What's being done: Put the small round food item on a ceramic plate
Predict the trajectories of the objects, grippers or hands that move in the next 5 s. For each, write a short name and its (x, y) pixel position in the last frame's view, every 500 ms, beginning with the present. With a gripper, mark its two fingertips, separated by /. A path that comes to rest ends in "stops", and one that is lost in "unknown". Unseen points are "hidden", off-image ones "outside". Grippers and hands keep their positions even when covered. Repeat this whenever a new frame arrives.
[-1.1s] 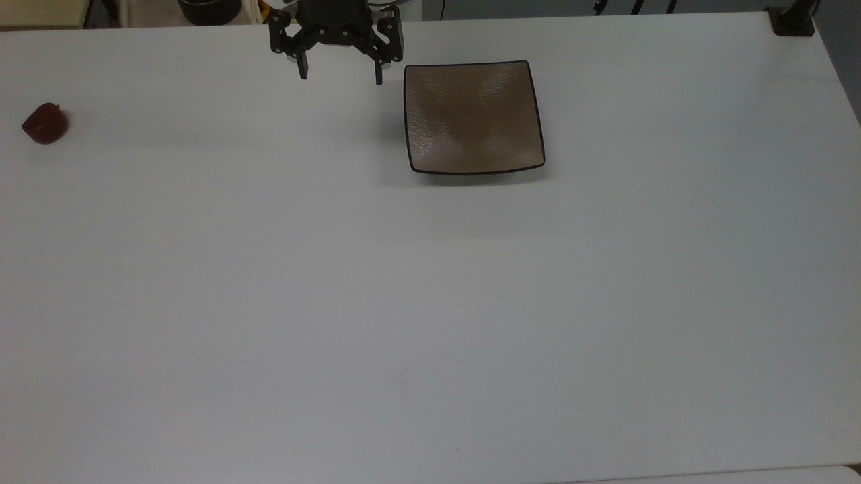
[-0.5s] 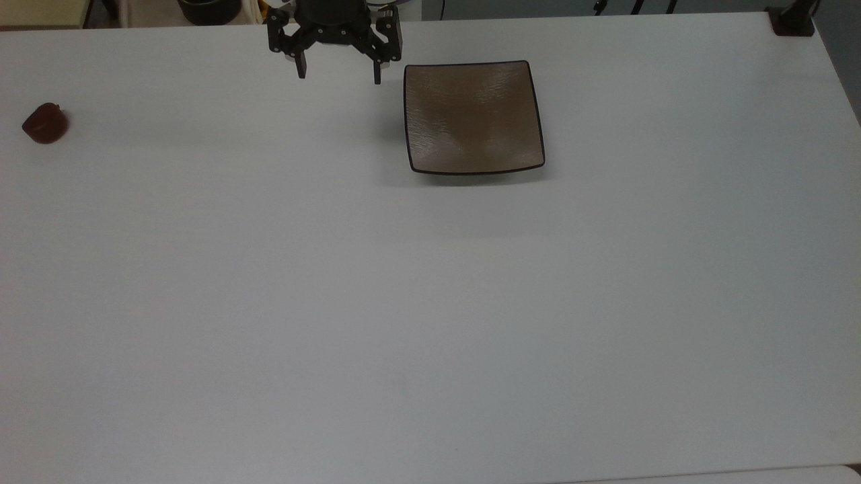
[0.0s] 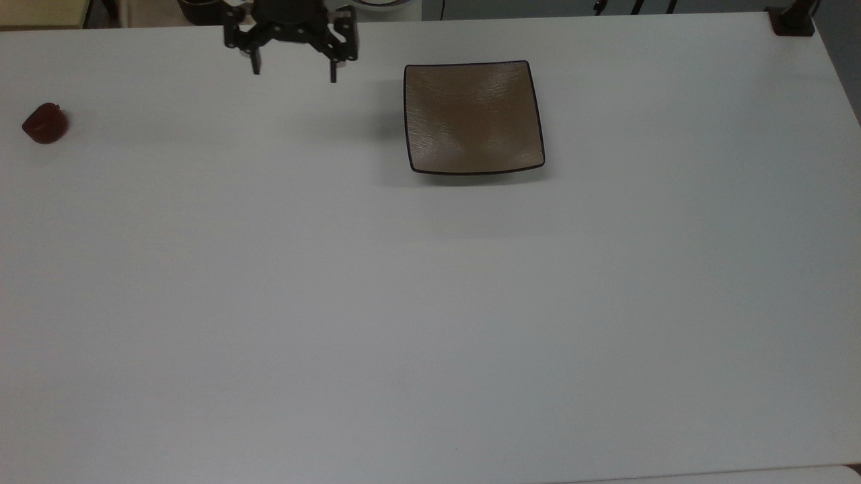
gripper: (264, 70)/(333, 77) (177, 81)/(246, 85) (106, 86)/(177, 87) (81, 122)/(147, 124) (17, 110)/(81, 123) (11, 101)/(62, 125) (11, 103)/(54, 130) (20, 111)/(59, 138) (29, 127)/(54, 146) (37, 135)/(42, 138) (52, 129)/(56, 131)

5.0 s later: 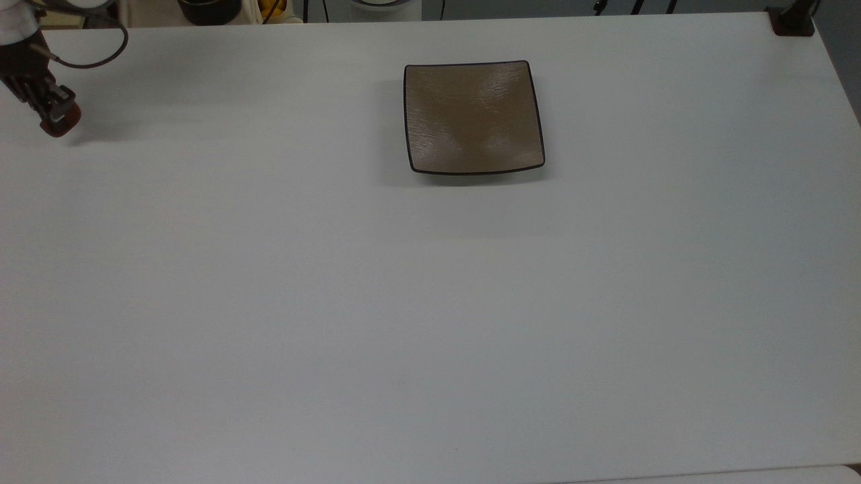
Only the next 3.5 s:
small round dark red food item: (61, 118) (107, 97) (227, 108) (379, 119) (458, 110) (477, 107) stops
gripper: (54, 128)/(59, 130) (101, 107)/(107, 109) (224, 122)/(230, 122) (385, 128)/(391, 128) (447, 117)/(469, 115) (430, 117)/(487, 111) (406, 101)/(465, 97) (317, 64)/(383, 63)

